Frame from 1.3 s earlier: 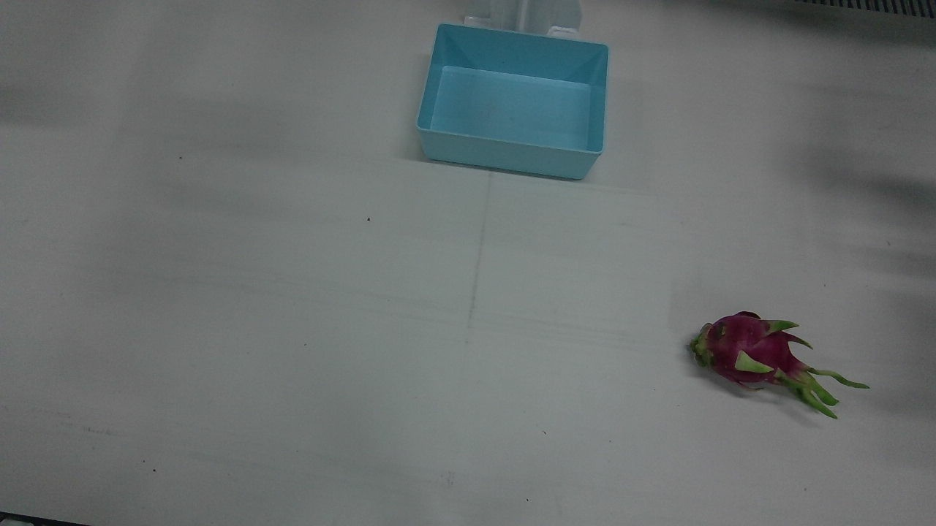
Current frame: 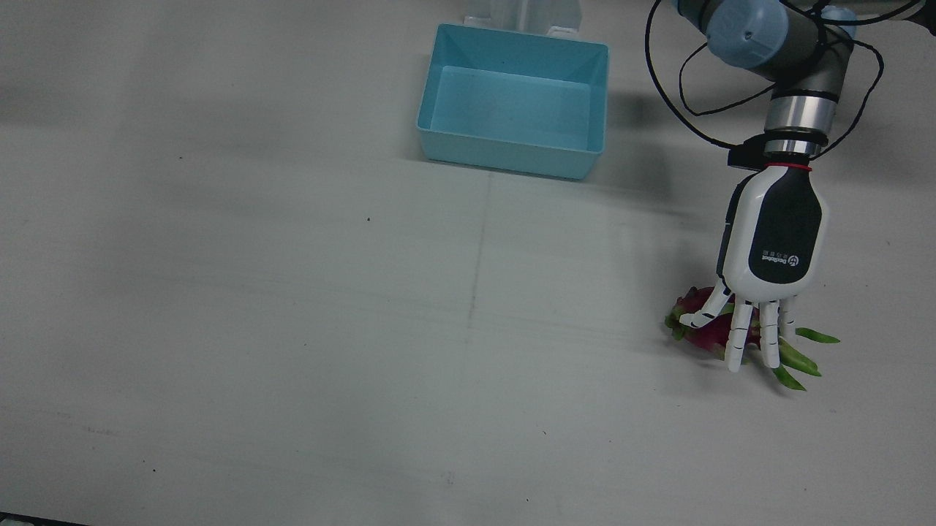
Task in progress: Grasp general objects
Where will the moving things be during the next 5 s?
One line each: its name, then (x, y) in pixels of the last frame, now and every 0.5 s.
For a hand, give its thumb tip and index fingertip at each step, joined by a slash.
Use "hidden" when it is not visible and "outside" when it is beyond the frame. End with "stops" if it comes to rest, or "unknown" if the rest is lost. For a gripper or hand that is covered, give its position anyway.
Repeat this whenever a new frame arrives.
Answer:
pink dragon fruit: (733, 329) (732, 333) (731, 336) (732, 341) (732, 347) (734, 350) (736, 352) (730, 352) (724, 351) (698, 338) (592, 273)
white five-fingered robot hand: (728, 269)/(683, 319) (721, 283)/(687, 335) (713, 298)/(691, 351) (713, 306)/(692, 364) (715, 312)/(693, 375) (719, 315)/(696, 381) (724, 317)/(702, 383) (723, 318)/(699, 383) (723, 319)/(696, 383) (704, 307)/(668, 366) (616, 241)/(544, 278)

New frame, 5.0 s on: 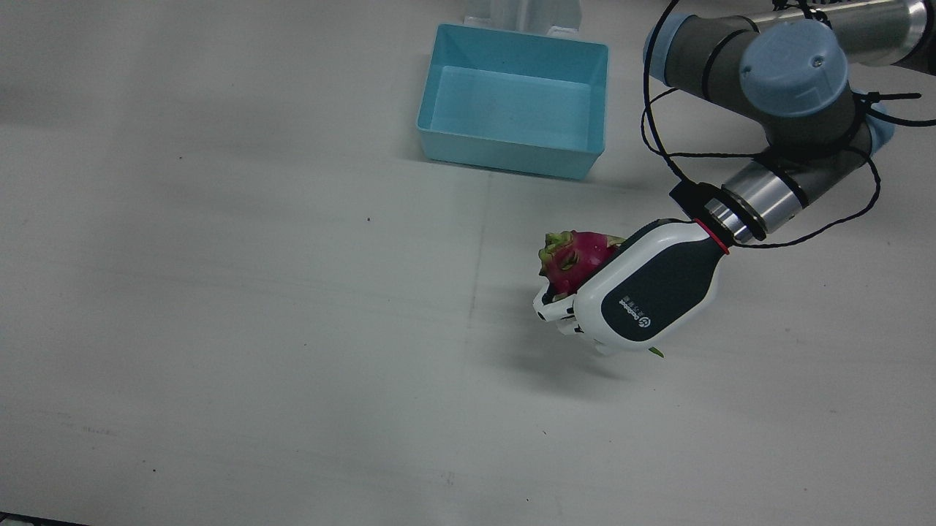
pink dragon fruit: (594, 279) (544, 133) (516, 54) (501, 17) (494, 0) (500, 1) (515, 4) (519, 12) (519, 22) (494, 63) (475, 106)
white five-fingered robot hand: (617, 247)/(546, 285) (578, 102)/(498, 130) (553, 32)/(472, 50) (536, 10)/(458, 16) (529, 0)/(447, 0) (530, 0)/(441, 0) (533, 0)/(443, 0) (535, 1)/(448, 0) (537, 2)/(454, 0) (537, 5)/(461, 5) (575, 32)/(503, 46)

